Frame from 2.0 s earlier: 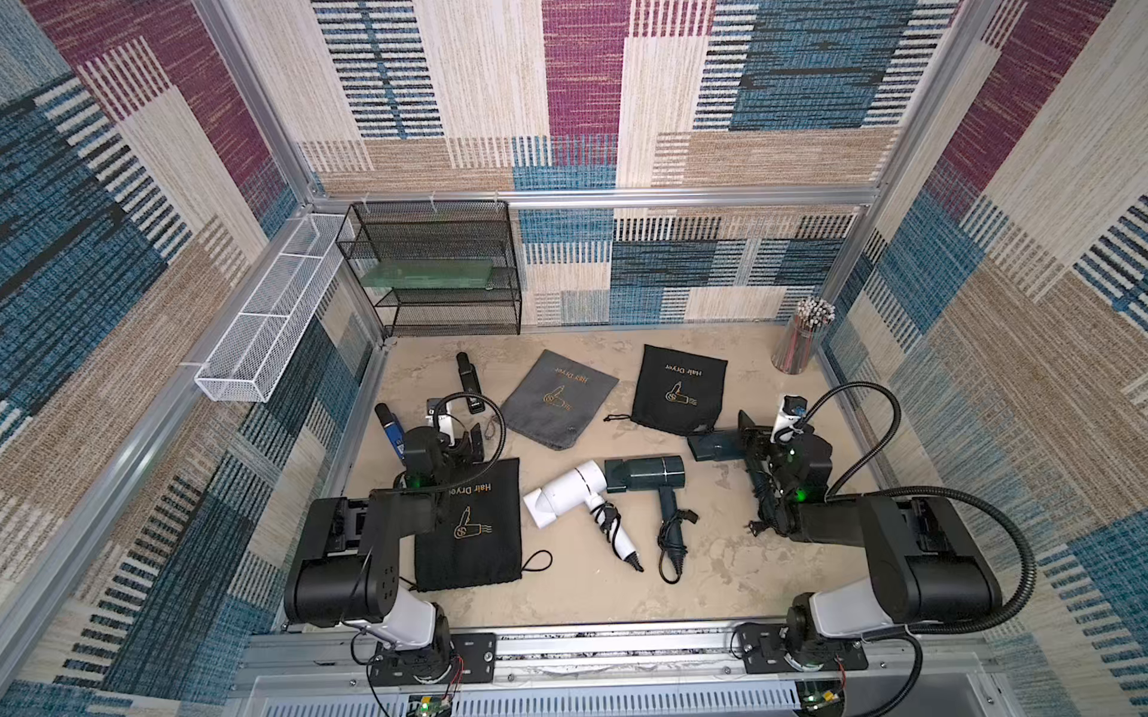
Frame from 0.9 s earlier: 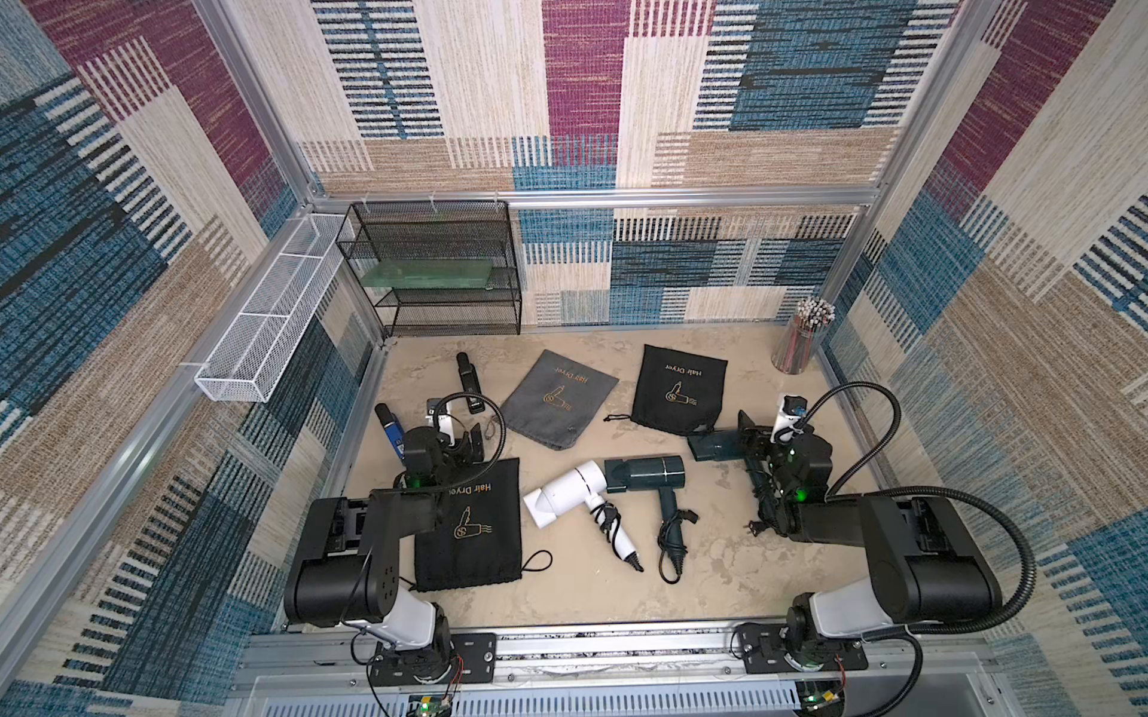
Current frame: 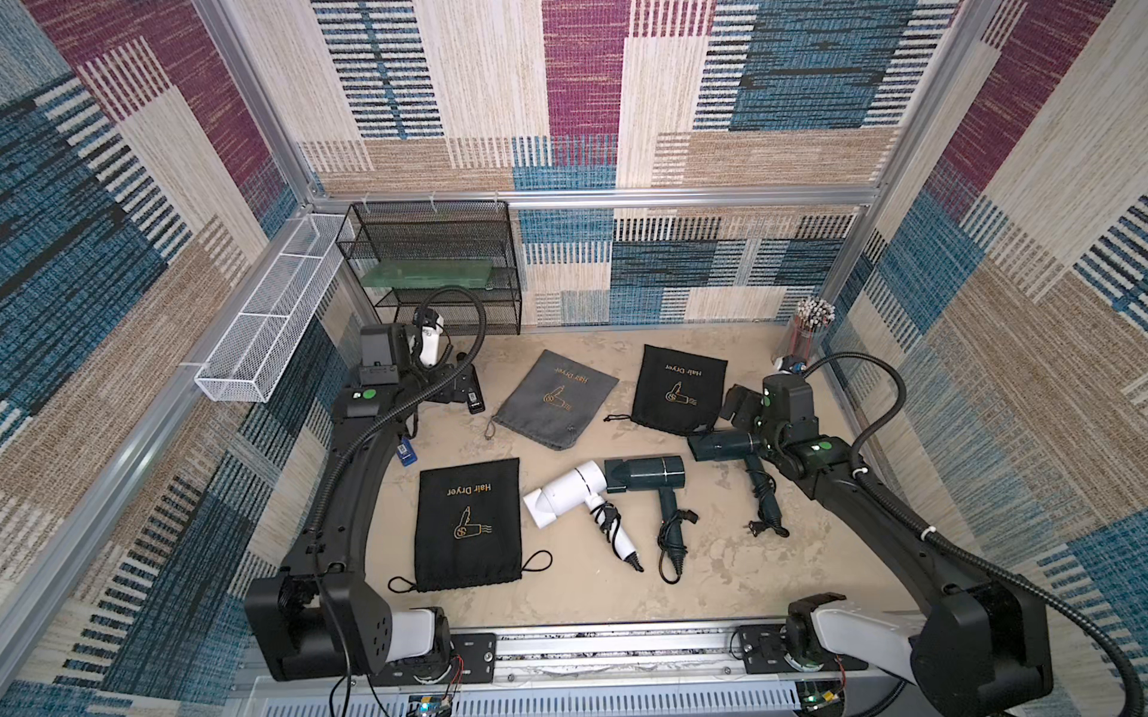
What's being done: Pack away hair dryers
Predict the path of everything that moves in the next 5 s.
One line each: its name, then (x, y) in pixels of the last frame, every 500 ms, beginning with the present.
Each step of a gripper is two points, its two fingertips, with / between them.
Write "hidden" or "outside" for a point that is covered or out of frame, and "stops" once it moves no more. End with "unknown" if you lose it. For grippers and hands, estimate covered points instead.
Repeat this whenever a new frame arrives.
dark teal folding hair dryer: (744, 466) (744, 466) (744, 466) (739, 464) (729, 460) (725, 457) (719, 459) (680, 419) (633, 404) (599, 405) (592, 414)
robot's left gripper: (421, 366)/(469, 372) (492, 373)/(531, 387) (508, 385)/(545, 402) (509, 382)/(545, 399) (512, 382)/(549, 398) (513, 392)/(550, 408) (520, 384)/(556, 402) (538, 337)/(572, 357) (552, 350)/(578, 372) (564, 364)/(583, 386) (568, 386)/(580, 412)
robot's right gripper: (729, 391)/(772, 407) (744, 453)/(792, 474) (747, 472)/(792, 491) (723, 487)/(756, 495) (720, 489)/(751, 497) (728, 489)/(746, 494) (723, 491)/(742, 496) (692, 457)/(712, 457) (652, 426)/(672, 417) (629, 429)/(649, 416) (626, 435)/(646, 421)

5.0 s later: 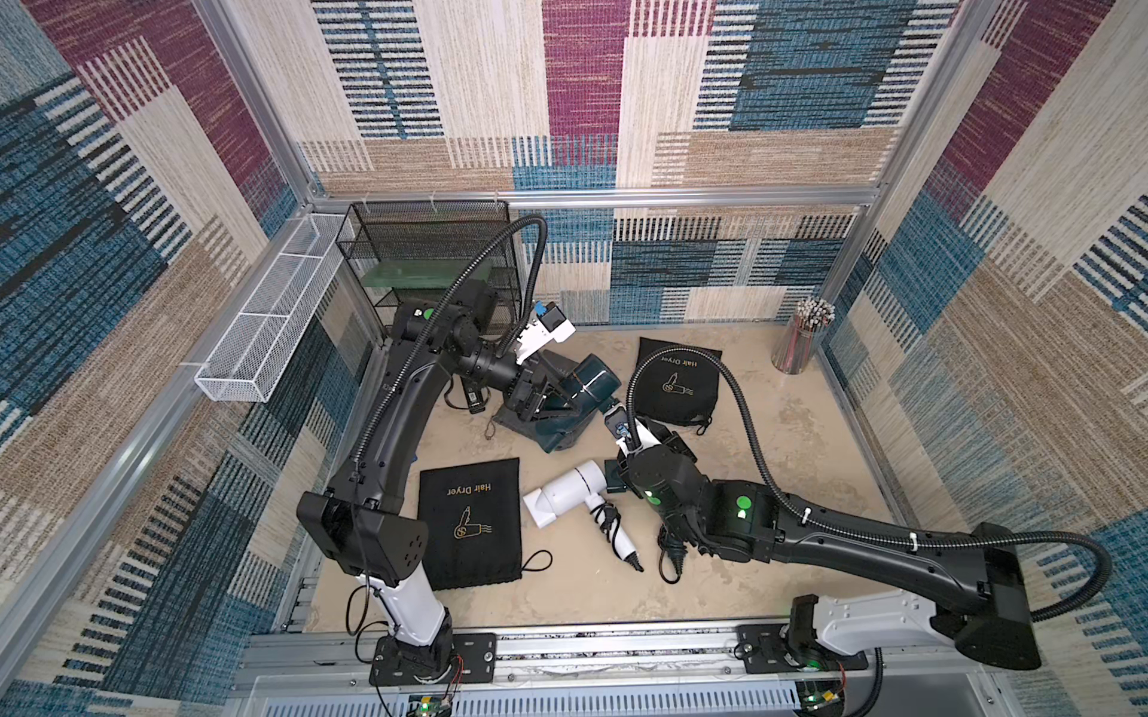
dark teal folding hair dryer: (592, 414) (581, 421) (578, 423) (575, 425) (574, 427) (574, 427) (575, 426) (576, 425) (579, 419) (590, 404) (594, 388)
robot's left gripper: (568, 386)/(580, 412) (567, 394)/(577, 422) (572, 412)/(578, 429) (573, 414)/(579, 431) (576, 417)/(583, 437) (576, 418)/(583, 437) (576, 415)/(578, 440) (580, 415)/(579, 443) (584, 409)/(581, 439) (590, 397)/(589, 423) (597, 380)/(598, 401)
robot's right gripper: (626, 435)/(646, 421) (619, 438)/(638, 424) (617, 439)/(636, 424) (617, 439)/(636, 425) (615, 438)/(634, 424) (613, 437)/(632, 423) (594, 444)/(628, 414) (624, 447)/(647, 419) (625, 457)/(637, 434) (622, 453)/(630, 437) (609, 439)/(618, 427)

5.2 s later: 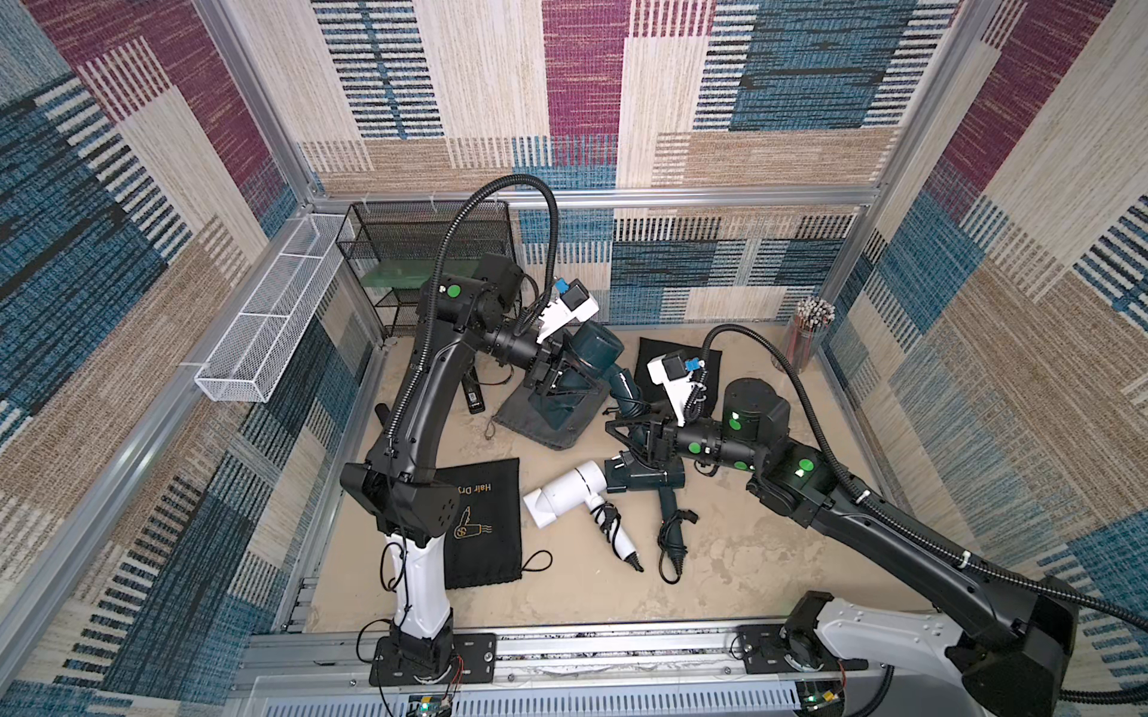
robot's right gripper: (604, 428)/(613, 418) (592, 421)/(601, 411) (617, 440)/(634, 423) (612, 447)/(620, 436) (598, 443)/(605, 434) (587, 434)/(594, 425) (579, 425)/(587, 417) (577, 417)/(586, 409) (602, 431)/(625, 414) (596, 406)/(618, 389) (588, 401)/(603, 388)

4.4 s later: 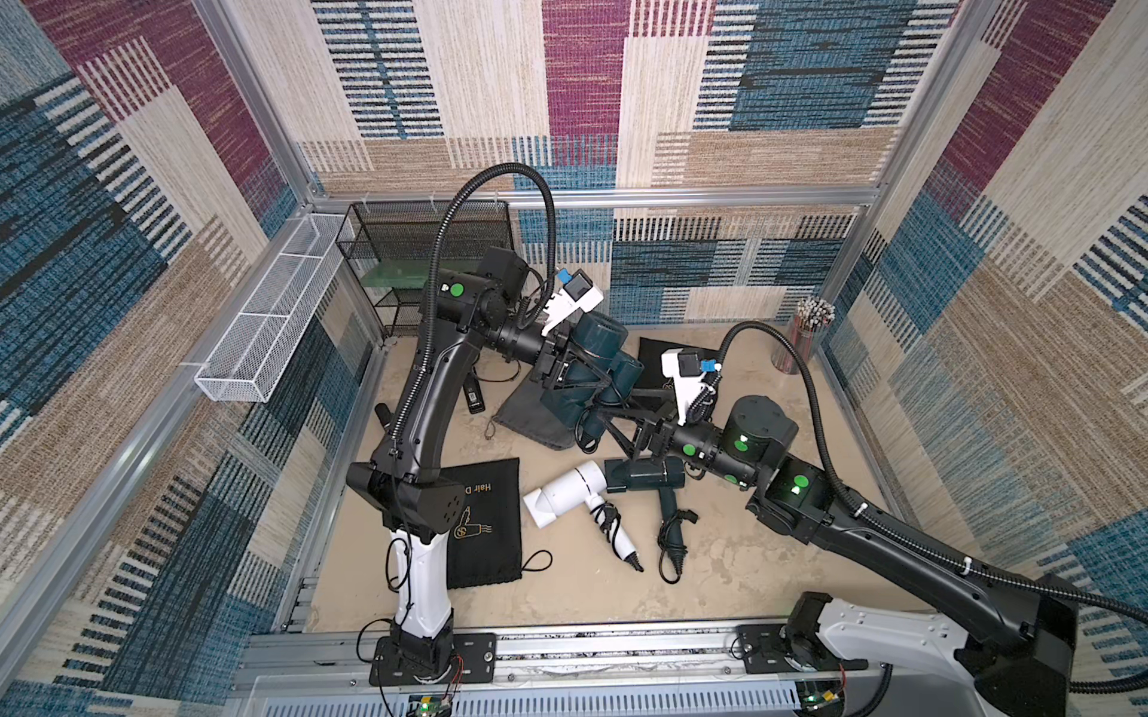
dark teal folding hair dryer: (592, 373) (594, 374) (597, 376) (609, 375) (666, 371) (752, 377) (758, 389) (758, 398) (762, 395) (758, 397) (709, 418)
small black drawstring pouch: (674, 382) (674, 382) (674, 382) (674, 382) (674, 382) (674, 382) (674, 382) (674, 384) (673, 386) (667, 392) (657, 405)
robot's left gripper: (607, 364)/(609, 381) (610, 364)/(610, 380) (611, 367)/(611, 382) (612, 359)/(614, 383) (600, 352)/(614, 373) (618, 374)/(635, 394) (647, 395)/(653, 424) (645, 399)/(646, 427) (645, 410)/(645, 413) (642, 395)/(643, 397) (644, 382)/(645, 384)
robot's right gripper: (599, 412)/(621, 395) (589, 402)/(606, 388) (590, 397)/(598, 391) (598, 396)/(607, 389) (653, 377)/(665, 376) (737, 391)/(753, 397) (740, 401)/(756, 407) (740, 412)/(755, 418) (745, 409)/(760, 415) (753, 407)/(768, 414) (697, 431)/(712, 433)

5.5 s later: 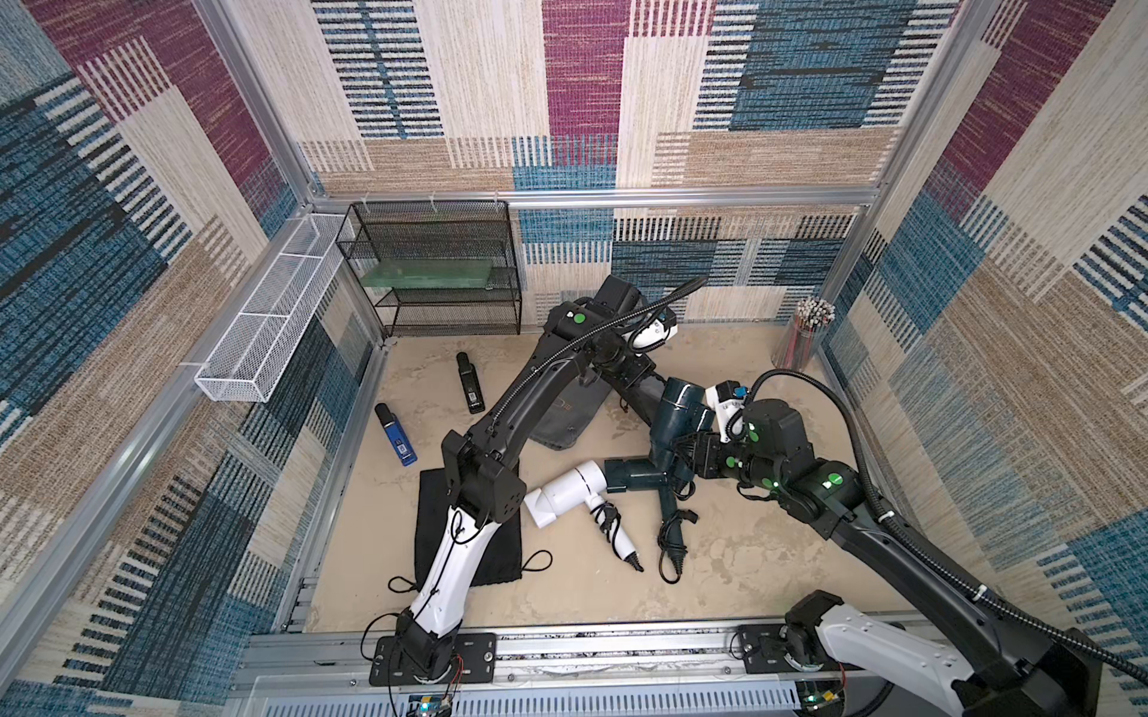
dark teal folding hair dryer: (678, 430) (665, 439) (653, 448) (660, 450) (662, 451) (651, 450) (662, 447) (678, 439) (685, 432) (692, 427) (692, 425)
small black drawstring pouch: (653, 400) (652, 402) (651, 405) (652, 408) (653, 409) (652, 405) (660, 405) (679, 403) stops
robot's left gripper: (646, 375)/(647, 376) (650, 373)/(651, 374) (662, 382)/(663, 383) (667, 396)/(668, 397) (666, 401)/(667, 402) (674, 401)/(675, 403) (669, 409)/(669, 410) (658, 421)/(659, 422) (655, 431)/(655, 432) (656, 437)/(657, 438) (650, 439)/(651, 441)
robot's right gripper: (672, 444)/(686, 444) (654, 458)/(666, 458) (652, 466)/(662, 466) (653, 461)/(662, 463) (661, 459)/(668, 462) (647, 463)/(654, 465) (659, 450)/(667, 456) (679, 443)/(684, 452) (687, 438)/(691, 449) (693, 426)/(695, 438) (693, 425)/(695, 438)

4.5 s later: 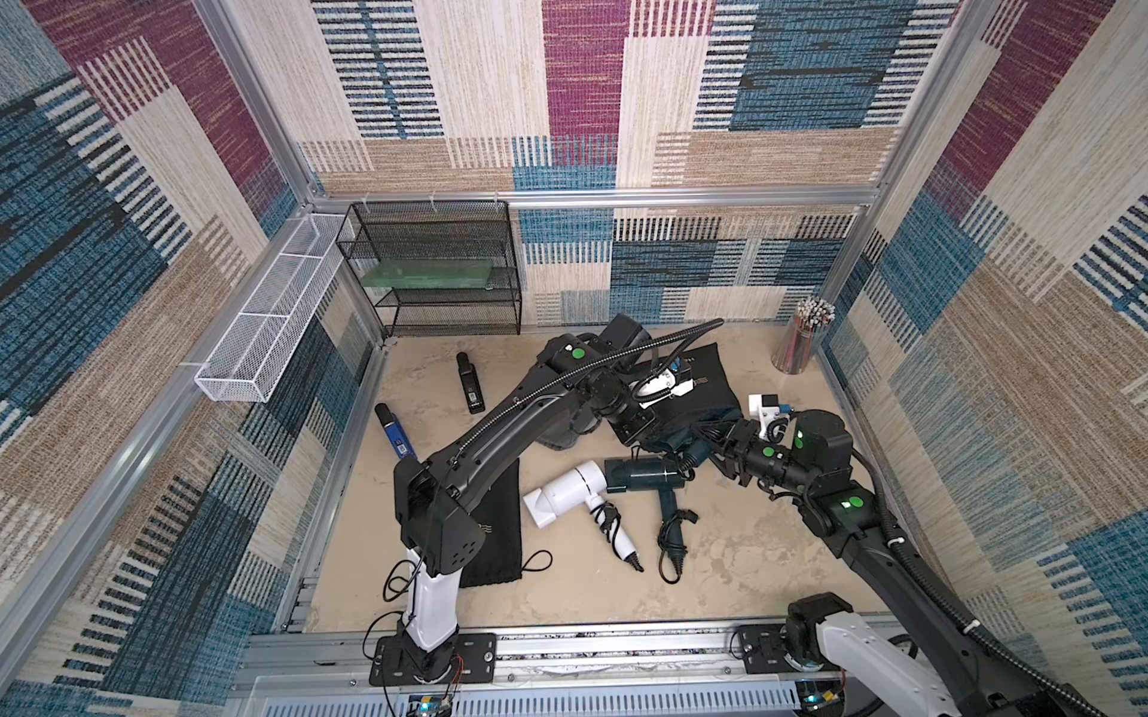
dark teal folding hair dryer: (692, 427) (692, 425) (691, 423) (687, 423) (673, 419) (660, 414) (649, 414) (650, 410) (654, 424) stops
small black drawstring pouch: (691, 396) (686, 402) (680, 408) (669, 416) (648, 418) (638, 410) (630, 411) (644, 404) (644, 418) stops
robot's left gripper: (656, 436)/(657, 438) (650, 439)/(651, 441) (671, 435)/(671, 436) (680, 423)/(681, 424) (682, 408)/(682, 409) (673, 386)/(674, 387) (675, 392)/(676, 393) (681, 399)/(681, 400) (684, 401)/(685, 402) (679, 395)/(680, 396) (674, 389)/(675, 390)
robot's right gripper: (693, 426)/(695, 438) (693, 425)/(695, 438) (694, 421)/(698, 435) (693, 414)/(700, 432) (691, 405)/(700, 426) (687, 408)/(699, 428) (686, 414)/(695, 429) (672, 426)/(677, 435) (666, 414)/(672, 423) (680, 405)/(691, 415) (702, 407)/(716, 413)

